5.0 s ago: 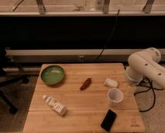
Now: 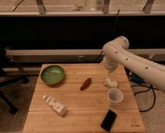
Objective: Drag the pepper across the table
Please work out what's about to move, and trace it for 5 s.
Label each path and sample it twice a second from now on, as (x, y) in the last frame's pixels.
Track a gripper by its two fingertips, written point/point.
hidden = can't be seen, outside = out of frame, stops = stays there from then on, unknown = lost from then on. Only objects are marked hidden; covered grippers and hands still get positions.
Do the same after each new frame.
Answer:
robot's right gripper: (111, 81)/(101, 67) (111, 81)/(100, 67) (110, 81)/(98, 68) (108, 81)/(96, 69) (106, 82)/(94, 70) (105, 82)/(92, 72) (102, 83)/(90, 73) (100, 84)/(87, 74) (98, 85)/(85, 75) (97, 85)/(84, 76) (97, 85)/(84, 77)

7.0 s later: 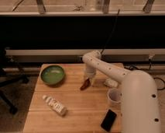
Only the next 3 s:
dark red pepper: (86, 84) (87, 84) (88, 81) (90, 78) (92, 76) (94, 74) (96, 72)
robot's right gripper: (91, 86)/(84, 82) (90, 83)/(87, 82) (91, 81)/(88, 79) (93, 78)/(91, 76) (95, 76)/(93, 74) (98, 75)/(93, 72) (104, 75)/(93, 68)

